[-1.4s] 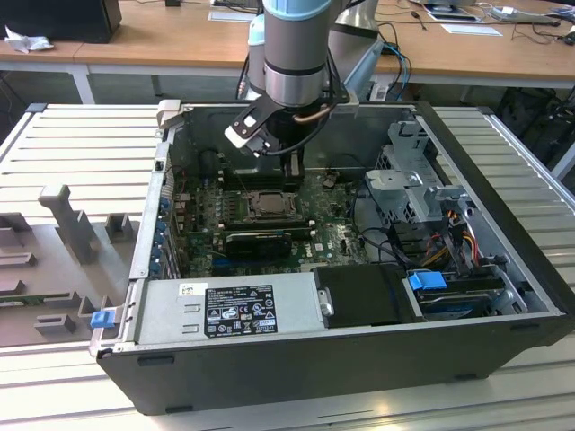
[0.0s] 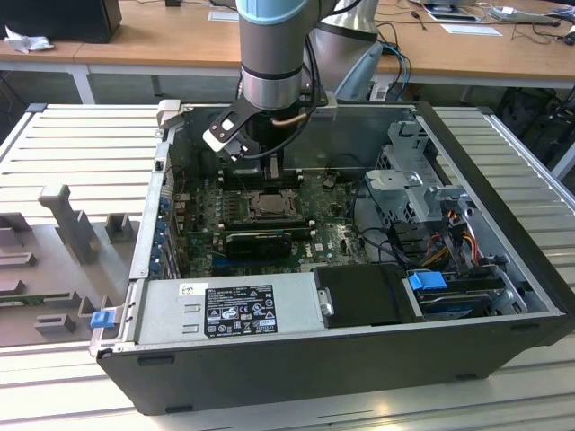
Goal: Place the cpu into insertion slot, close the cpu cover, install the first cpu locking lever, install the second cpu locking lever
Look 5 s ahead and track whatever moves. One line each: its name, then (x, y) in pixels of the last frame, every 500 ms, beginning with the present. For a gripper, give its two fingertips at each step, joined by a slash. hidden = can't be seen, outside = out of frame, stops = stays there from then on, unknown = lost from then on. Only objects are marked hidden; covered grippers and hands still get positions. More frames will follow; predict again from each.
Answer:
gripper: (271, 193)/(271, 193) (271, 192)/(271, 192) (271, 191)/(271, 191) (271, 189)/(271, 189) (271, 189)/(271, 189) (271, 188)/(271, 187) (272, 180)/(272, 180) (272, 173)/(272, 173) (272, 168)/(272, 168) stops

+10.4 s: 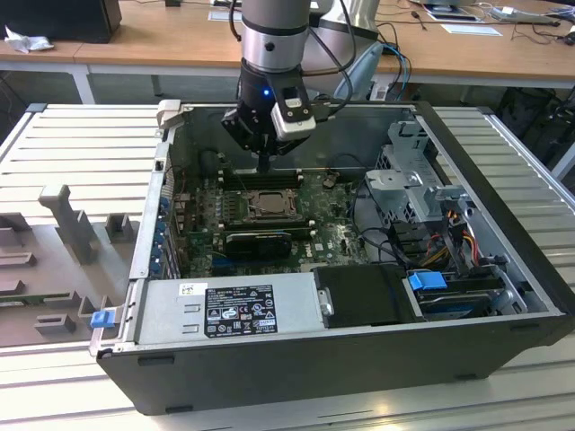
gripper: (264, 171)/(263, 171) (263, 172)/(263, 172) (263, 173)/(263, 173) (262, 173)/(261, 173) (251, 173)/(251, 173) (238, 174)/(237, 174) (228, 176)/(228, 176) (226, 176)/(226, 176) (225, 173)/(225, 173) (228, 170)/(227, 170) (244, 169)/(244, 169)

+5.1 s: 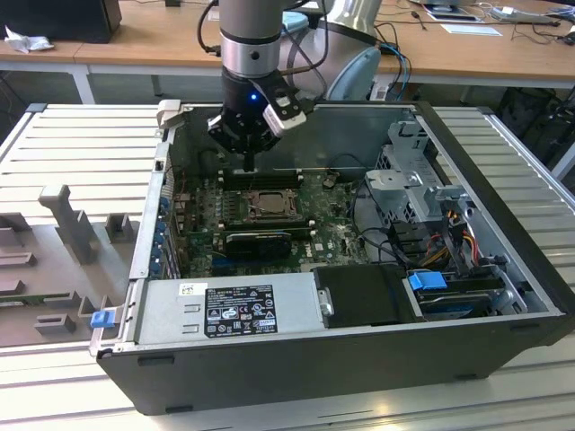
metal cpu locking lever: (252, 179) (264, 182) (266, 182) stops
gripper: (247, 170)/(247, 170) (253, 172)/(252, 172) (253, 172)/(253, 173) (256, 176)/(256, 176) (265, 179)/(265, 179) (268, 179)/(268, 179) (269, 180)/(269, 180) (268, 175)/(268, 176) (266, 175)/(265, 175) (269, 178)/(269, 178) (274, 179)/(274, 179)

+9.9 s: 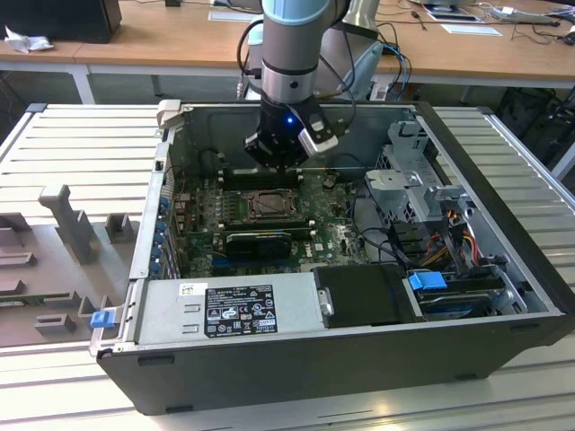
gripper: (279, 182)/(279, 182) (280, 183)/(279, 183) (280, 183)/(279, 184) (280, 184)/(279, 184) (280, 180)/(280, 180) (281, 175)/(280, 175) (281, 179)/(281, 179) (282, 184)/(282, 184) (283, 195)/(283, 195) (283, 204)/(283, 204) (278, 208)/(277, 208)

